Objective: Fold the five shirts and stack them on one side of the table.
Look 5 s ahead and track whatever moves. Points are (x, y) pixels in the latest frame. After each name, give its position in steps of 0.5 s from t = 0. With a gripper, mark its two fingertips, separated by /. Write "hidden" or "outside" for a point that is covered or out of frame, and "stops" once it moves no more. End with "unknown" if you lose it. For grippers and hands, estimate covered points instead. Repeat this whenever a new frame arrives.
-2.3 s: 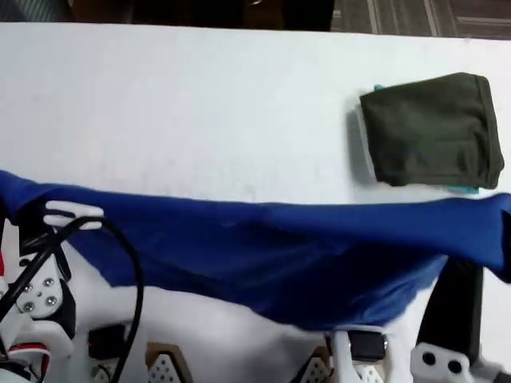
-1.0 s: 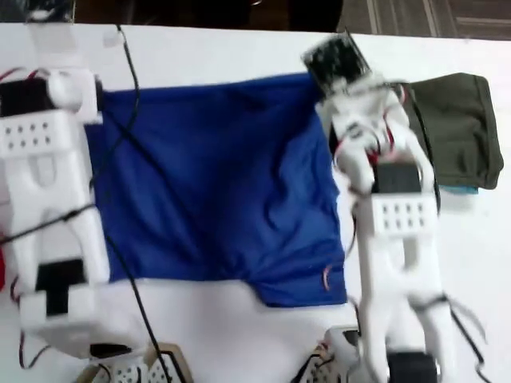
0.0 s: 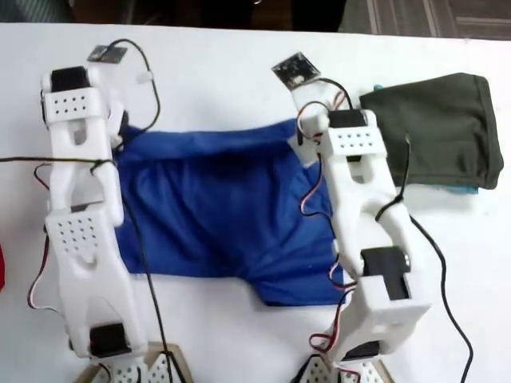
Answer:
blue printed shirt: (230, 209) (225, 221) (225, 229) (226, 231) (226, 231) (226, 231) (226, 226) (226, 217) (225, 212) stops
left gripper: (118, 132)/(126, 131) (109, 192)/(116, 192) (107, 240)/(113, 240) (106, 251)/(120, 255) (106, 232)/(128, 236) (110, 200)/(136, 200) (111, 181)/(132, 179) (110, 170)/(121, 168) (104, 160)/(116, 158) (101, 169)/(115, 168) (102, 199)/(120, 201)
right gripper: (301, 139)/(308, 136) (310, 197)/(318, 195) (325, 264)/(333, 262) (326, 278)/(337, 277) (319, 252)/(336, 249) (308, 208)/(329, 202) (303, 180)/(322, 174) (302, 164)/(314, 160) (296, 164)/(312, 158) (281, 198)/(298, 190) (257, 265)/(271, 255)

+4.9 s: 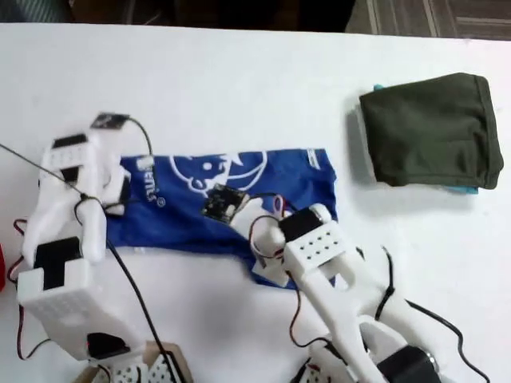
blue printed shirt: (225, 208) (225, 208) (225, 208) (225, 208) (225, 208) (225, 208) (225, 208) (223, 208) (220, 203) (217, 199) (216, 199)
right gripper: (258, 266)/(272, 256) (252, 261)/(265, 251) (252, 261)/(265, 251) (257, 267)/(270, 257) (262, 278)/(275, 268) (268, 291)/(280, 281) (271, 299)/(281, 291) (271, 271)/(278, 266) (275, 223)/(282, 219) (270, 191)/(278, 187) (289, 165)/(302, 160)

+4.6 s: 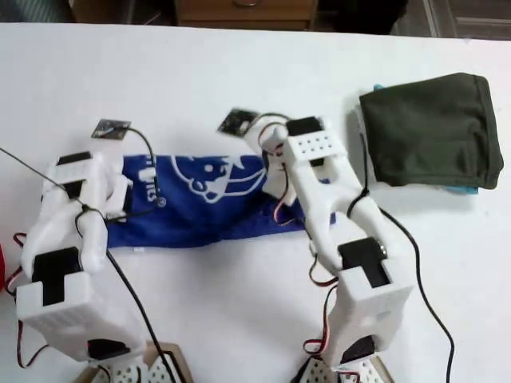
blue printed shirt: (216, 199) (216, 199) (216, 199) (216, 199) (216, 199) (216, 199) (216, 199) (216, 199) (216, 199) (182, 205) (180, 206)
left gripper: (106, 205)/(123, 207) (106, 205)/(123, 207) (106, 205)/(123, 207) (106, 205)/(123, 207) (106, 205)/(123, 207) (100, 199)/(120, 200) (99, 196)/(118, 196) (103, 197)/(118, 196) (107, 199)/(119, 197) (66, 205)/(74, 201) (91, 199)/(98, 196)
right gripper: (269, 185)/(277, 181) (294, 160)/(308, 155) (268, 186)/(281, 179) (235, 204)/(245, 196) (267, 195)/(278, 189) (291, 195)/(303, 190) (307, 207)/(319, 202) (328, 225)/(340, 222) (349, 242)/(361, 241) (367, 267)/(378, 267) (373, 277)/(384, 279)

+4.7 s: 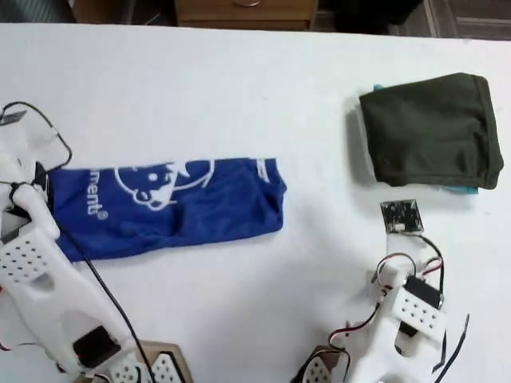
blue printed shirt: (165, 207) (190, 205) (214, 202) (227, 201) stops
left gripper: (46, 208)/(52, 203) (121, 193)/(129, 191) (197, 178)/(205, 179) (269, 186)/(276, 191) (253, 168)/(261, 173) (222, 168)/(232, 172) (239, 198)/(247, 202) (238, 199)/(246, 204) (227, 193)/(236, 197) (237, 191)/(246, 196) (262, 199)/(271, 205)
right gripper: (374, 277)/(384, 278) (373, 277)/(384, 279) (373, 278)/(383, 279) (373, 278)/(383, 279) (373, 278)/(384, 279) (374, 278)/(384, 279) (374, 278)/(385, 279) (379, 278)/(389, 281) (384, 279)/(394, 283) stops

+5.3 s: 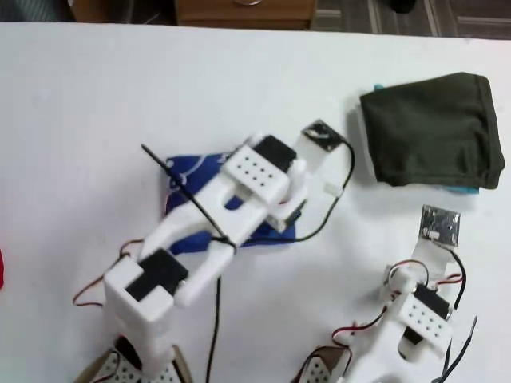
blue printed shirt: (230, 201) (230, 201) (230, 201) (230, 201) (230, 201) (230, 201) (230, 201) (229, 201) (224, 197) stops
left gripper: (279, 208)/(287, 215) (271, 206)/(279, 213) (270, 186)/(279, 192) (271, 162)/(280, 167) (279, 152)/(288, 156) (230, 147)/(246, 149) (204, 154)/(221, 155) (196, 161)/(206, 162) (181, 171)/(191, 171) (175, 173)/(185, 173) (172, 170)/(182, 171)
right gripper: (386, 279)/(396, 283) (386, 279)/(396, 283) (386, 279)/(396, 283) (386, 279)/(396, 283) (386, 279)/(396, 283) (386, 279)/(396, 283) (386, 279)/(396, 283) (386, 279)/(396, 283) (380, 263)/(390, 266) (329, 221)/(340, 220) (290, 203)/(302, 198)

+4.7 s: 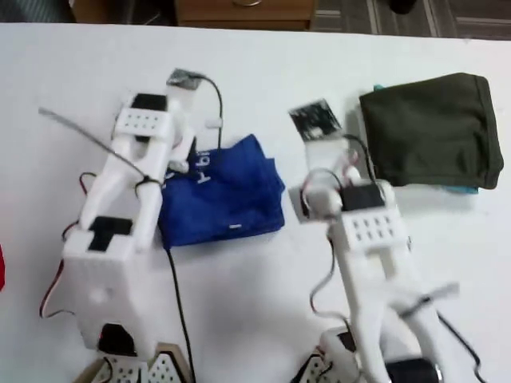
left gripper: (176, 171)/(185, 172) (170, 169)/(180, 170) (164, 168)/(176, 168) (159, 166)/(171, 167) (182, 180)/(192, 182) (180, 180)/(190, 182) stops
right gripper: (297, 200)/(309, 196) (286, 204)/(297, 199) (275, 208)/(286, 203) (263, 212)/(274, 206) (259, 174)/(271, 169) (275, 215)/(285, 208) (271, 171)/(283, 166) (270, 163)/(283, 158) (268, 155)/(283, 151) (267, 150)/(281, 146) (262, 155)/(275, 151)

